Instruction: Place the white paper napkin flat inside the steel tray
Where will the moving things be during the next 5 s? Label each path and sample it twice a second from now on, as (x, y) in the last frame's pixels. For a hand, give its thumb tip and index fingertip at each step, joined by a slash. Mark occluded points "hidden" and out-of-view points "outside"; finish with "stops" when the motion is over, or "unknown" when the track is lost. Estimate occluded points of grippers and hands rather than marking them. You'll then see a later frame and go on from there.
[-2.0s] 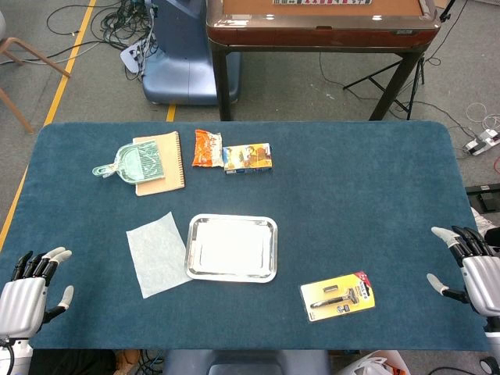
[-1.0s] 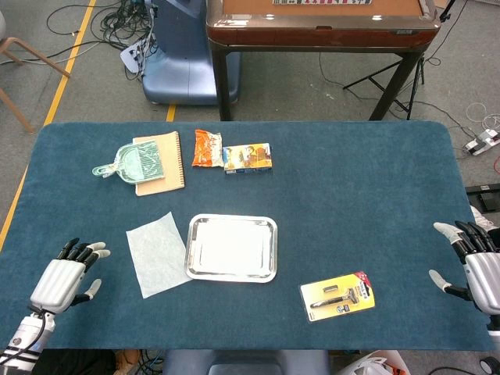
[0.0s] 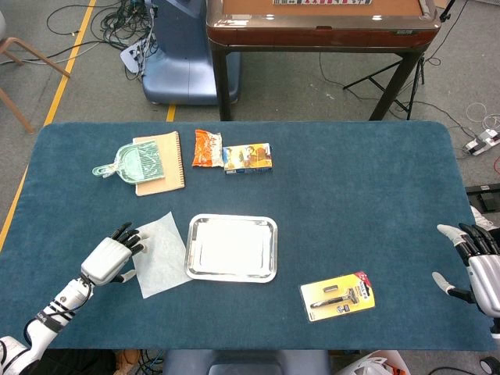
white paper napkin: (159, 255) (159, 255) (159, 255) (161, 255) (164, 254) (171, 252) (170, 248) (167, 238) (173, 229) (207, 236) (229, 250)
left robot hand: (137, 270)/(146, 248) (133, 266)/(144, 245) (132, 265)/(143, 245) (137, 264)/(147, 245) (140, 264)/(149, 246) (147, 259)/(153, 249) (145, 250)/(148, 245) (147, 234)/(149, 231) (162, 220)/(165, 217) (196, 233)/(199, 229) (223, 256)/(226, 252)
right robot hand: (434, 273)/(438, 227) (435, 273)/(440, 227) (436, 274)/(440, 227) (438, 275)/(445, 228) (441, 276)/(448, 229) (443, 276)/(451, 228) (444, 275)/(452, 227) stops

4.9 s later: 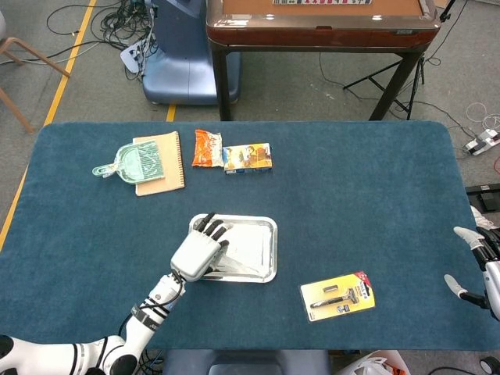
left robot hand: (222, 255)/(225, 251) (226, 259)/(229, 255) (221, 266)/(224, 262) (225, 271)/(235, 256) (230, 272)/(240, 252) (231, 262)/(233, 244) (226, 250)/(231, 234) (225, 245)/(230, 230) (217, 247)/(221, 234) (217, 256)/(221, 241) (224, 271)/(228, 255)

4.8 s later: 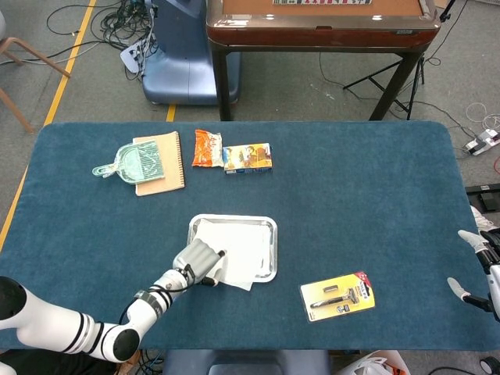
left robot hand: (222, 269)/(226, 253) (228, 275)/(233, 260) (234, 278)/(239, 263) (236, 271)/(238, 258) (232, 261)/(235, 245) (222, 244)/(224, 227) (213, 234)/(216, 217) (209, 233)/(211, 216) (207, 237)/(209, 220) (205, 234)/(209, 210) (162, 225)/(165, 190)

